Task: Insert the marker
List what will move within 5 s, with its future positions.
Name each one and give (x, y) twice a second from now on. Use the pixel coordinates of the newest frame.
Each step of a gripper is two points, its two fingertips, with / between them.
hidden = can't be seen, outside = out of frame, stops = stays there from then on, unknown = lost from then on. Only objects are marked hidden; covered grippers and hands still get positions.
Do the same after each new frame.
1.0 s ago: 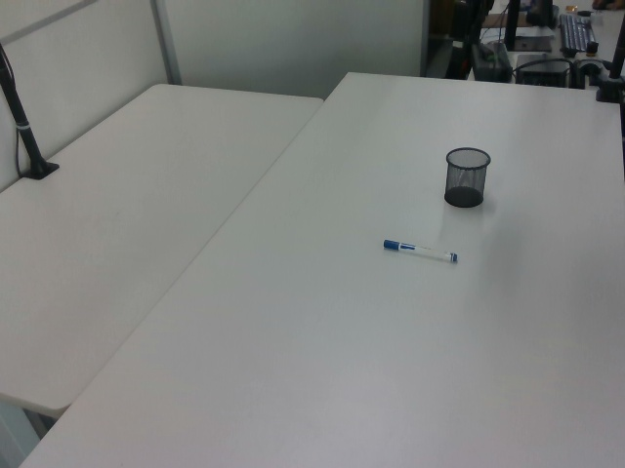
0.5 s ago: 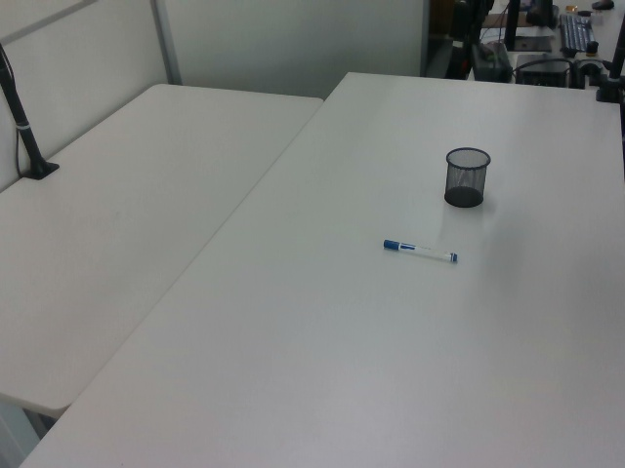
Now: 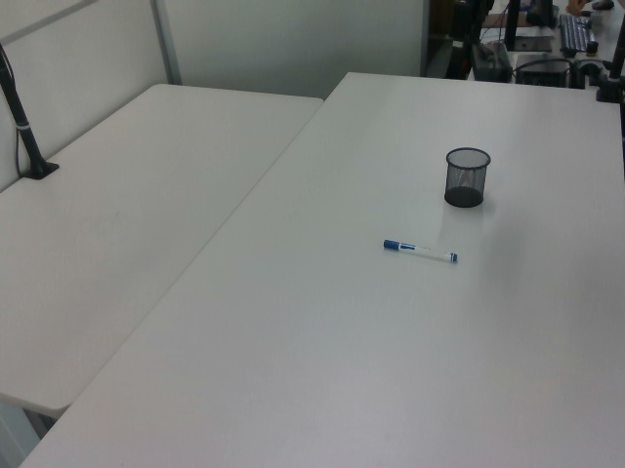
blue and white marker: (420, 251) (420, 251) (420, 251) (420, 251) (420, 251) (420, 251) (420, 251) (420, 251) (419, 254) (418, 225) (458, 140)
gripper: (472, 44)/(457, 60) (471, 45)/(458, 61) (463, 72)/(458, 91) (439, 124)/(435, 147) (416, 184)/(406, 209) (400, 216)/(387, 236) (397, 230)/(385, 248) (391, 241)/(385, 249) (390, 245)/(386, 250) (388, 216)/(384, 221) (423, 128)/(420, 132)

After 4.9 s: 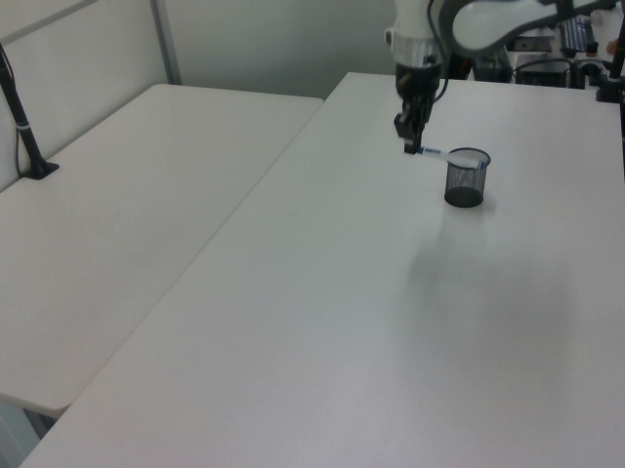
blue and white marker: (446, 157) (483, 103) (470, 116) (455, 129) (442, 144) (446, 153) (451, 150) (458, 163) stops
gripper: (414, 148)/(411, 152) (454, 92)/(452, 96) (449, 97)/(447, 100) (430, 108)/(428, 112) (416, 126)/(414, 130) (419, 135)/(417, 139) (427, 132)/(425, 136) (435, 124)/(431, 131) (440, 113)/(430, 129) (460, 66)/(445, 81) (492, 45)/(472, 57)

